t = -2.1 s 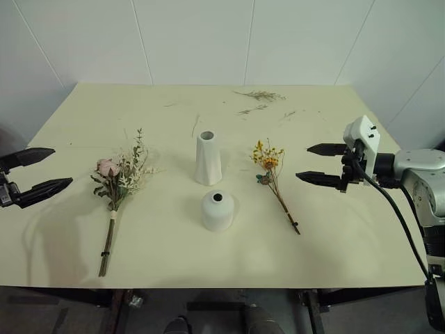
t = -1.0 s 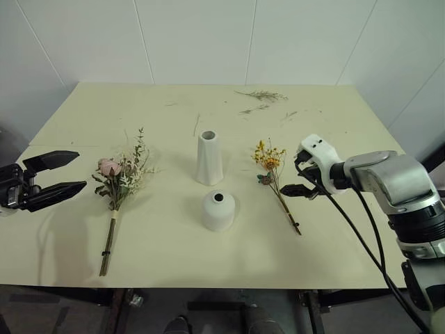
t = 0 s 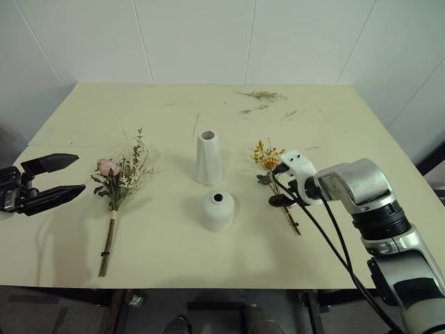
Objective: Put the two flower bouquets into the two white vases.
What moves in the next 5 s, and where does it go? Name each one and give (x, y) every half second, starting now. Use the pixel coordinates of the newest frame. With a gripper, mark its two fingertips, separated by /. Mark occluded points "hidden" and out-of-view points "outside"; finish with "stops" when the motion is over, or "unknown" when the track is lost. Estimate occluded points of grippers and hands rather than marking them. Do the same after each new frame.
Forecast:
yellow flower bouquet: (274, 181) (266, 175) (274, 106) (260, 63) (231, 66) (207, 78) (206, 85) (210, 94) (213, 102) (214, 110) (212, 120)
left gripper: (79, 157)/(86, 186) (76, 157)/(83, 186) (82, 145)/(86, 173) (105, 147)/(106, 178) (110, 149)/(109, 183) (113, 151)/(111, 186) (126, 161)/(123, 195) (136, 174)/(130, 208) (128, 173)/(124, 209) stops
right gripper: (286, 188)/(268, 201) (277, 188)/(271, 193) (271, 136)/(273, 145) (252, 108)/(251, 113) (226, 117)/(224, 122) (203, 135)/(201, 140) (201, 143)/(198, 148) (205, 152)/(203, 156) (208, 157)/(206, 161) (210, 162)/(208, 166) (209, 168)/(207, 172)

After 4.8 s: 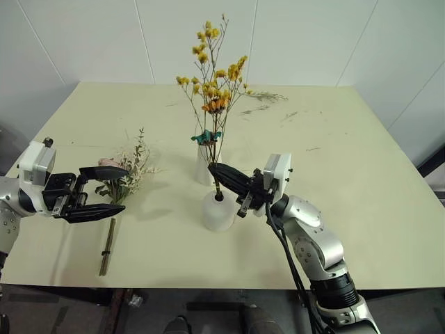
yellow flower bouquet: (213, 113) (210, 131) (211, 143) (217, 148) (219, 151) stops
pink rose bouquet: (118, 193) (118, 193) (118, 193) (118, 193) (118, 193) (118, 193) (118, 193) (118, 193) (118, 193) (118, 193) (125, 183)
left gripper: (129, 172)/(126, 207) (129, 172)/(126, 207) (129, 172)/(126, 207) (132, 173)/(128, 207) (132, 171)/(129, 205) (126, 165)/(129, 196) (118, 162)/(131, 182) (134, 198)/(132, 208) (134, 214)/(127, 219) (134, 213)/(125, 217) (129, 205)/(127, 213)
right gripper: (210, 163)/(208, 167) (208, 175)/(206, 179) (211, 182)/(209, 185) (218, 182)/(216, 186) (228, 178)/(219, 198) (248, 175)/(238, 207) (275, 172)/(273, 208) (280, 168)/(280, 203) (287, 165)/(289, 200) (290, 164)/(293, 199) (292, 161)/(293, 197)

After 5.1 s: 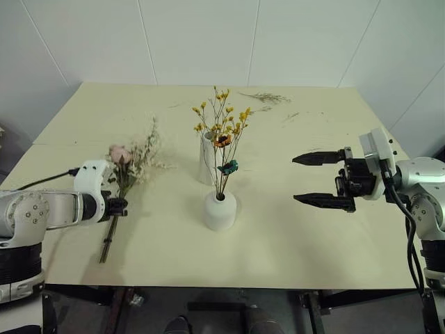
pink rose bouquet: (127, 181) (86, 47) (127, 22) (168, 17) (185, 18) (194, 28) (202, 38) (208, 54) (214, 64) (217, 72) (220, 77)
left gripper: (128, 203)/(127, 212) (107, 86)/(111, 90) (146, 46)/(151, 50) (186, 40)/(190, 43) (202, 43)/(205, 47) (210, 58)/(214, 61) (215, 71)/(219, 75) (219, 86)/(222, 90) (222, 96)/(225, 99) (224, 102)/(226, 105) (226, 107)/(228, 110)
right gripper: (292, 160)/(293, 196) (299, 153)/(298, 190) (330, 146)/(319, 183) (337, 150)/(322, 185) (337, 152)/(319, 187) (336, 153)/(318, 187) (337, 154)/(318, 187) (335, 154)/(315, 188) (333, 156)/(313, 189) stops

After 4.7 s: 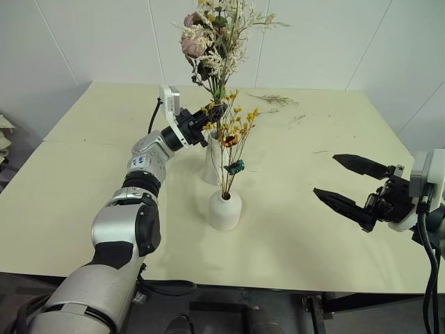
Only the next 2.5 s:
pink rose bouquet: (218, 74) (221, 79) (223, 83) (221, 89) (220, 93) (219, 94)
left gripper: (225, 104)/(227, 107) (226, 108)/(229, 112) (228, 113)/(230, 117) (224, 114)/(229, 125) (217, 112)/(225, 133) (185, 118)/(193, 143)
right gripper: (332, 157)/(313, 189) (331, 157)/(311, 189) (330, 157)/(310, 189) (328, 157)/(309, 189) (326, 156)/(307, 188) (323, 156)/(305, 187)

